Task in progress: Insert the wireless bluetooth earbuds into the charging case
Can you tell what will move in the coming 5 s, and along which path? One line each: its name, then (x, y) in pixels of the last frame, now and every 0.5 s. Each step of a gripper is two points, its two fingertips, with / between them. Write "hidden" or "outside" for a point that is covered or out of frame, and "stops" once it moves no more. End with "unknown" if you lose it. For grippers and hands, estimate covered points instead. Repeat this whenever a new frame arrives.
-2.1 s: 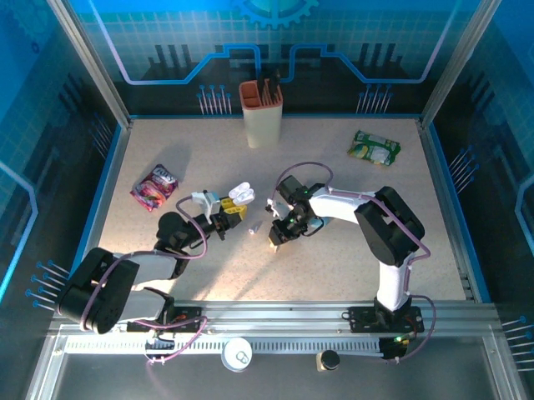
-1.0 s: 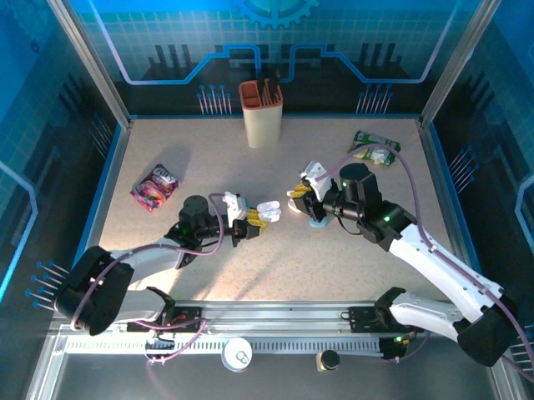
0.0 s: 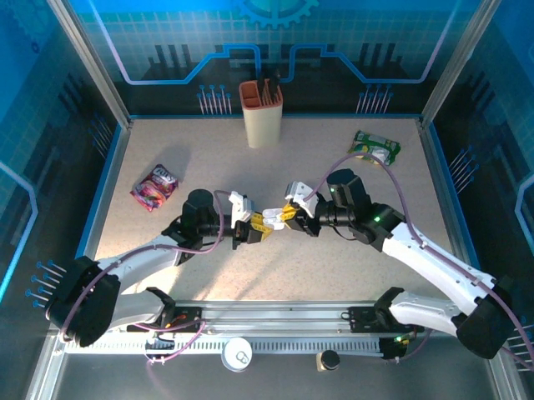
white charging case: (274, 219) (274, 218) (270, 212) stops
white earbud: hidden hidden hidden hidden hidden hidden hidden hidden (252, 240) (263, 226) (277, 208)
robot's left gripper: (272, 225)/(272, 230) (272, 225)/(272, 230) (269, 219)/(270, 223) stops
robot's right gripper: (283, 217)/(284, 213) (282, 225)/(286, 211) (302, 196)/(312, 190) (261, 210)/(271, 207) (237, 223)/(248, 219) (246, 234)/(256, 230) (250, 237)/(259, 234) (242, 232)/(251, 228) (248, 236)/(254, 233) (253, 237)/(256, 235) (263, 226)/(266, 225)

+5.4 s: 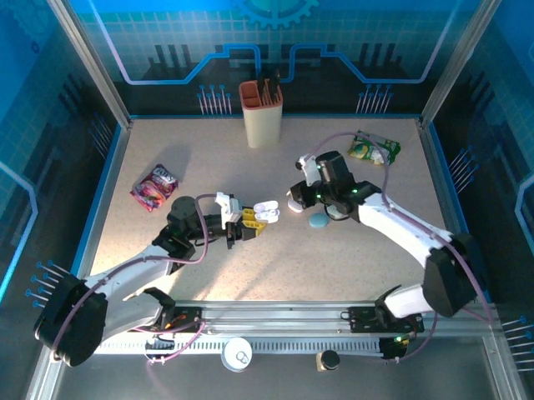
white charging case: (266, 212) (267, 212) (268, 212) (268, 212) hidden (267, 214) (267, 217) (268, 219) stops
white earbud: (289, 193) (277, 202) (270, 207) hidden hidden hidden hidden hidden hidden hidden hidden
robot's right gripper: (293, 191)/(296, 189) (290, 191)/(293, 188) (268, 207)/(270, 203) (265, 209)/(267, 205) (264, 213)/(266, 206) (274, 197)/(284, 182) (279, 198)/(286, 193) (273, 207)/(276, 202) (274, 217)/(278, 205) (273, 226)/(274, 218) (278, 216)/(280, 213)

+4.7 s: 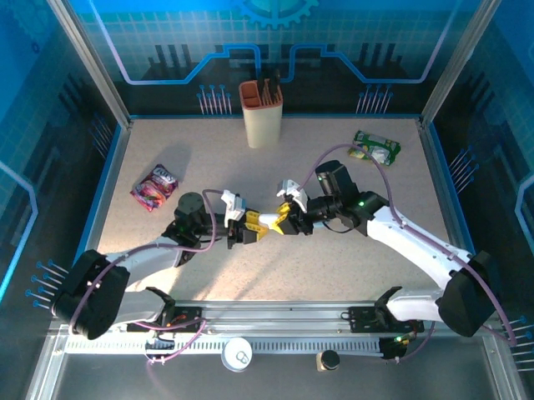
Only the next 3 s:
robot's left gripper: (268, 223)/(268, 229) (258, 208)/(264, 236) (253, 214)/(260, 242) (245, 212)/(256, 239) (213, 190)/(237, 207) (180, 193)/(207, 196) (174, 189)/(201, 189)
robot's right gripper: (274, 225)/(274, 219) (281, 208)/(284, 205) (277, 225)/(280, 224) (275, 224)/(285, 223) (306, 195)/(326, 189) (347, 195)/(376, 192) (348, 188)/(376, 186)

